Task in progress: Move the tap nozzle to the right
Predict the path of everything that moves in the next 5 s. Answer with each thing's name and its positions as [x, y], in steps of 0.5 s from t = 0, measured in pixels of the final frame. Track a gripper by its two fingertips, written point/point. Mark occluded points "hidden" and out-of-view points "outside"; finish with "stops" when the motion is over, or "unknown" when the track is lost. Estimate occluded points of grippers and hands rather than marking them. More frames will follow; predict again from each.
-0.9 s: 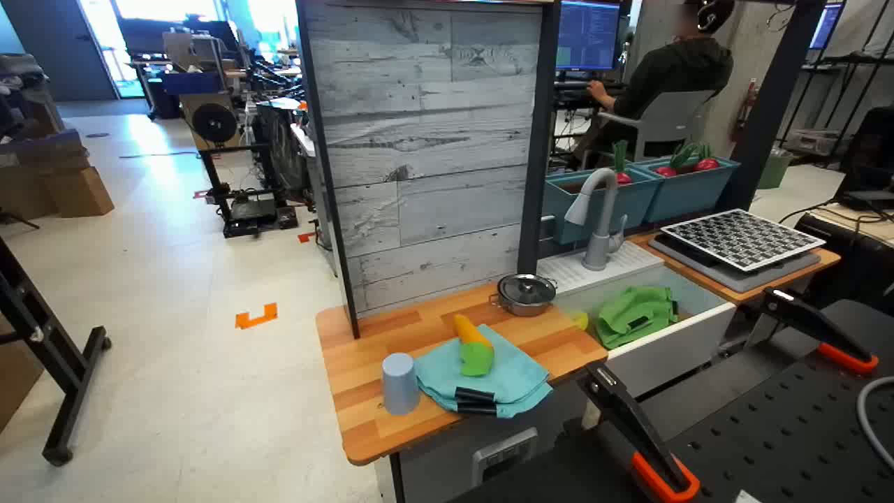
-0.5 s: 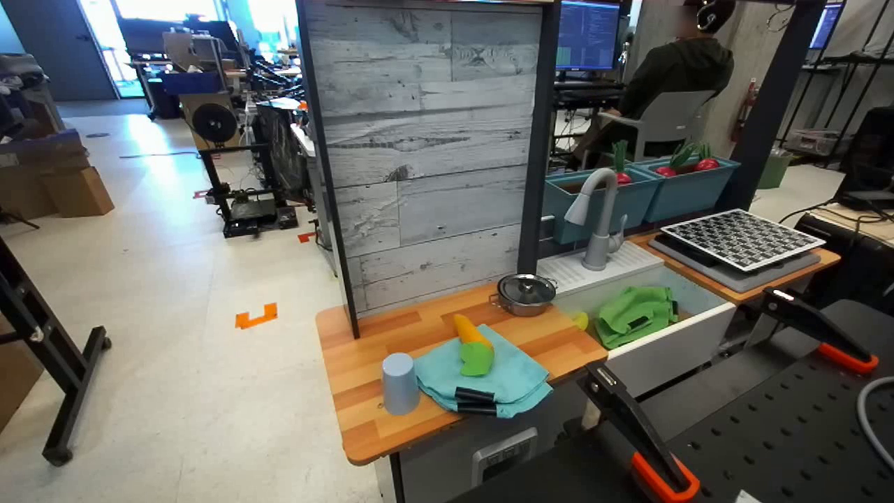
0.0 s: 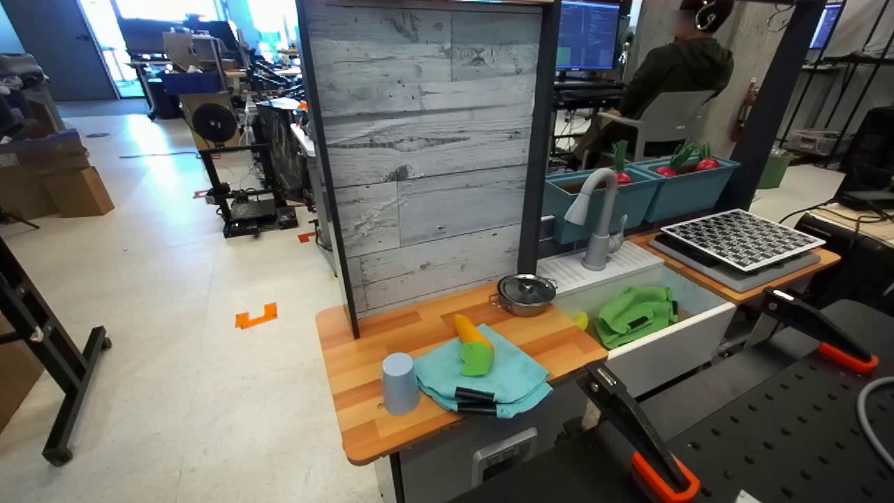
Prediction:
gripper: outside outside outside outside outside outside [732, 15]/outside [700, 105]/[635, 89] [686, 154]/[627, 140] [649, 185]/[598, 170] [626, 188]/[583, 173]

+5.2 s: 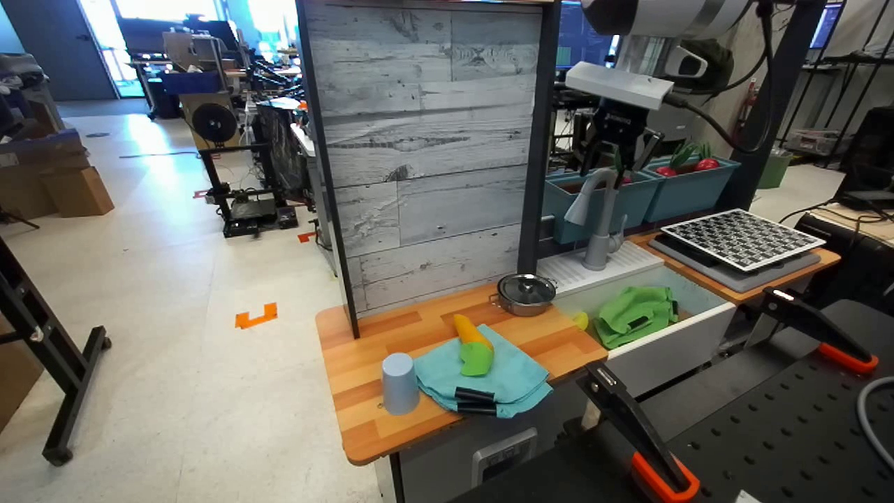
gripper: [617, 187]/[585, 176] [603, 185]/[592, 181] [609, 186]/[597, 182] [618, 186]/[606, 183] [630, 189]/[607, 183] [658, 196]/[608, 184] [660, 196]/[608, 184] [661, 195]/[609, 184] [663, 192]/[610, 184] [662, 191]/[610, 184] [666, 185]/[614, 178]

